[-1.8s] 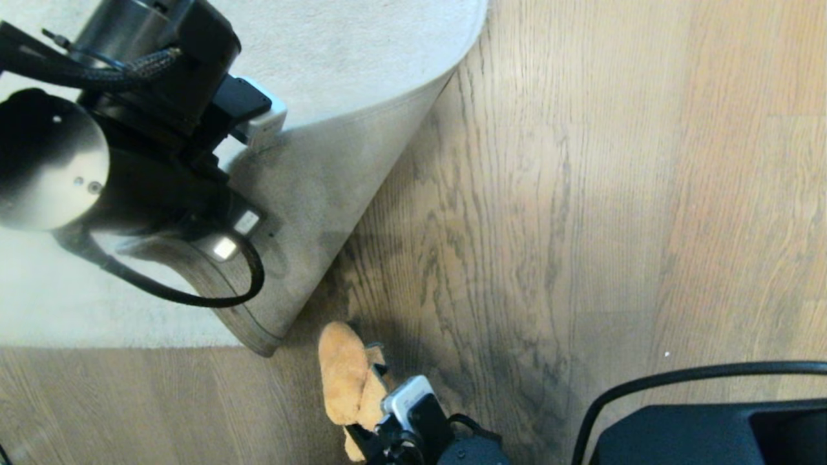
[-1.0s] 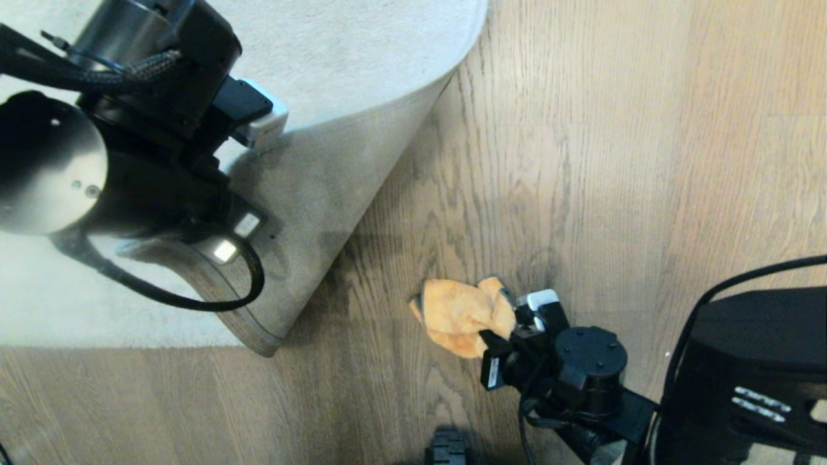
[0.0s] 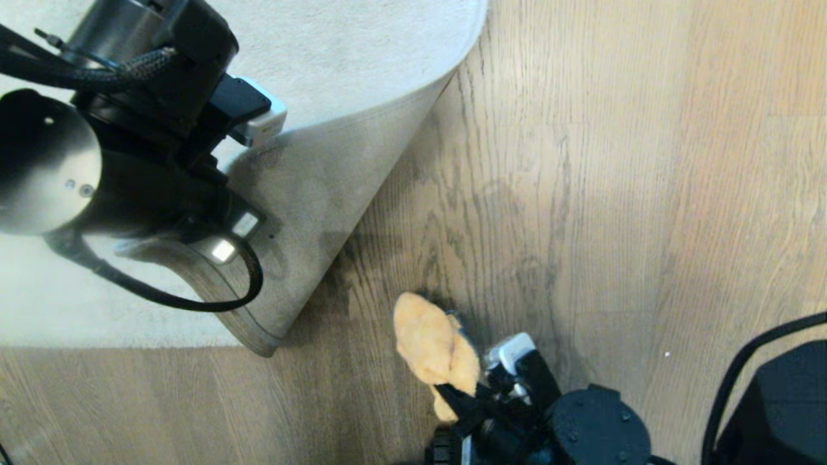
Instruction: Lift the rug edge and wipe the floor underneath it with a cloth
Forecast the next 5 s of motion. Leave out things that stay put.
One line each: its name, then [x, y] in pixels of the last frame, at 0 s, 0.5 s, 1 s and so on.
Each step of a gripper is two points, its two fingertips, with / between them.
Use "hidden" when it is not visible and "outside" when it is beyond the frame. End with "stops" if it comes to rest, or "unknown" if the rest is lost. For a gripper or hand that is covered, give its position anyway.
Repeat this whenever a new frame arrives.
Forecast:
orange cloth: [435, 349] [352, 380] [355, 386] [401, 356] [449, 330] [492, 310] [408, 342] [401, 342] [410, 337] [485, 308] [454, 327]
robot's right gripper: [421, 375]/[426, 372] [332, 409]/[337, 405] [338, 415]/[343, 411] [388, 383]/[392, 381] [460, 338]/[464, 336] [478, 331]/[483, 329] [391, 367]/[396, 364] [358, 388]/[362, 386] [408, 356]/[412, 355] [485, 321]/[489, 320] [474, 336]/[478, 335]

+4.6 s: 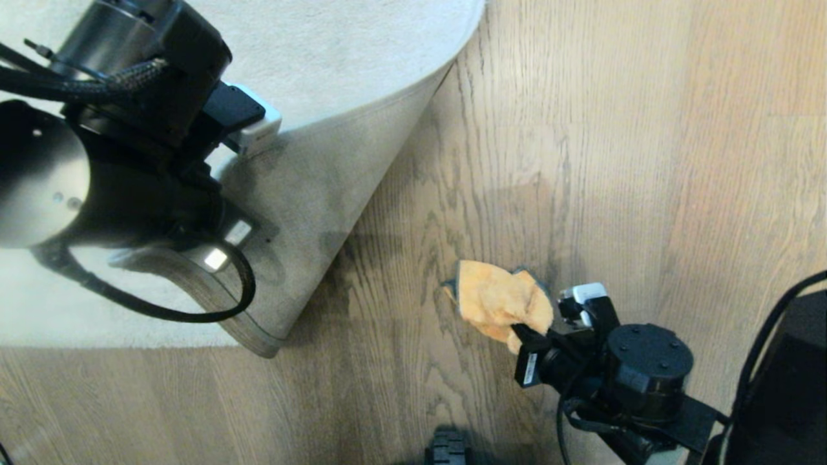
orange cloth: [500, 302] [442, 333] [384, 364] [361, 373] [418, 335] [501, 314] [583, 315] [619, 291] [661, 267] [756, 236] [801, 239]
robot's right gripper: [496, 319]/[500, 318] [453, 357]/[458, 354] [340, 412]/[344, 408] [341, 406]/[346, 402] [417, 344]/[421, 343] [490, 332]/[494, 330] [564, 339]/[569, 337] [585, 323]/[590, 322] [633, 293]/[639, 291] [734, 263]/[742, 263] outside

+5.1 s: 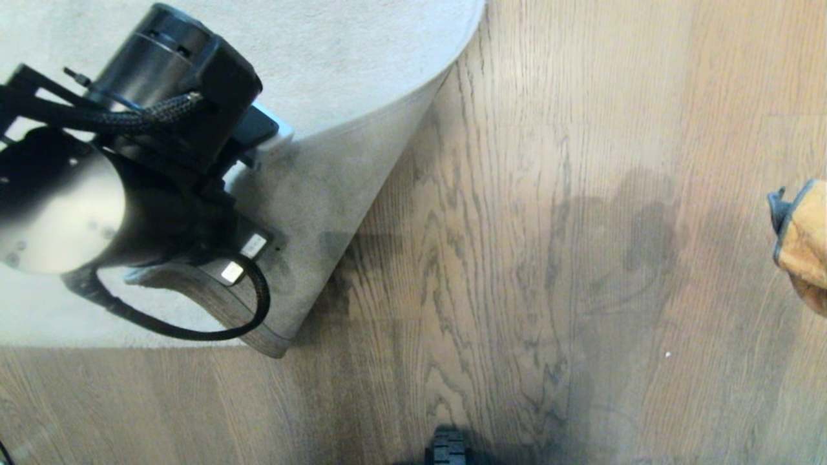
orange cloth: [809, 242] [780, 390] [780, 405] [782, 409] stops
robot's left gripper: [224, 228]/[231, 233] [221, 230]/[228, 235] [221, 230]/[228, 234] [222, 230]/[229, 234] [231, 230]/[239, 234] [236, 228]/[243, 232] [242, 228]/[250, 232] [250, 230]/[258, 234] [252, 230]/[260, 234] [242, 227]/[285, 249] [233, 232]/[310, 269]
robot's right gripper: outside [824, 446]/outside outside outside stops

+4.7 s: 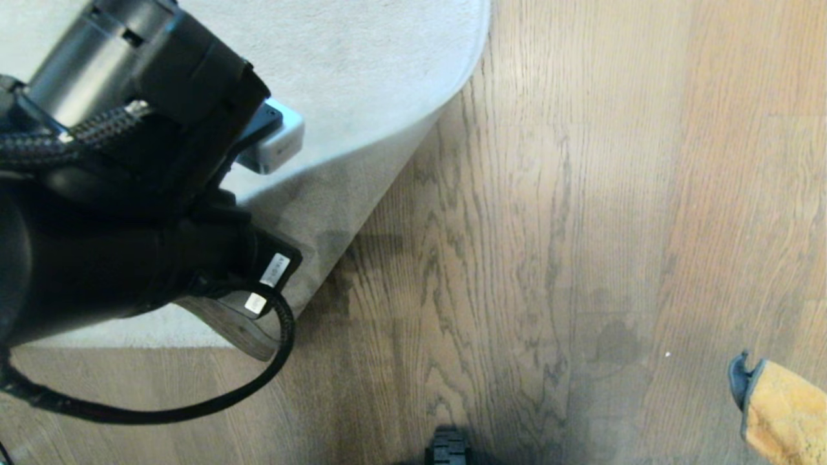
light grey rug: [218, 161] [221, 163] [239, 173] stops
robot's left gripper: [231, 229]/[293, 262] [244, 221]/[330, 256] [256, 204]/[354, 232] [255, 247]/[351, 287] [278, 279]/[365, 329] [323, 302]/[343, 314] [357, 311]/[359, 312] [394, 349]/[396, 350] [367, 398]/[368, 399] [386, 383]/[387, 384] [400, 381]/[401, 382]

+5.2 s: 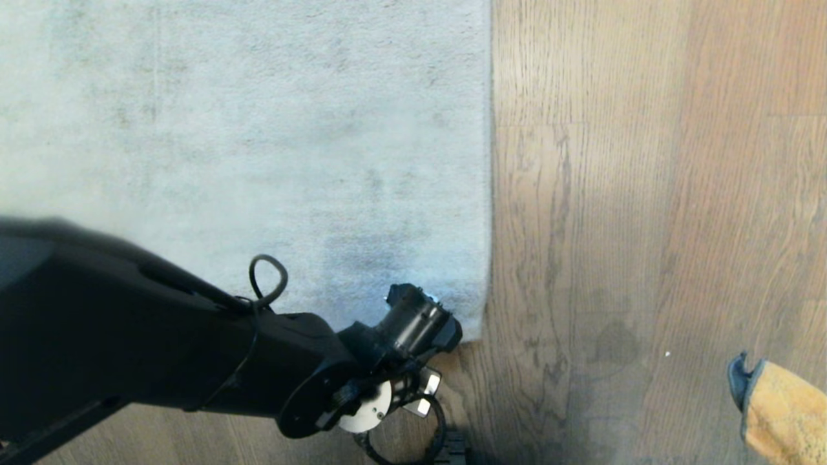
robot's left gripper: [405, 376]/[406, 376] [416, 354]/[418, 355] [422, 340]/[423, 341] [426, 342]/[427, 343] [432, 339]/[434, 340] [406, 341]/[407, 341] [363, 345]/[365, 346] [246, 355]/[248, 356] [80, 355]/[83, 355] [18, 390]/[22, 390] outside/[1, 433]

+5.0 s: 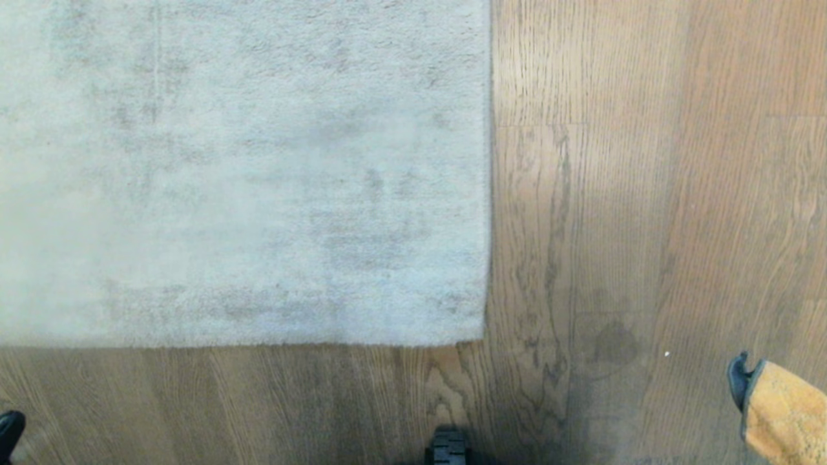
robot's left gripper: outside/[1, 433] [13, 446]/[16, 446] outside outside outside stops

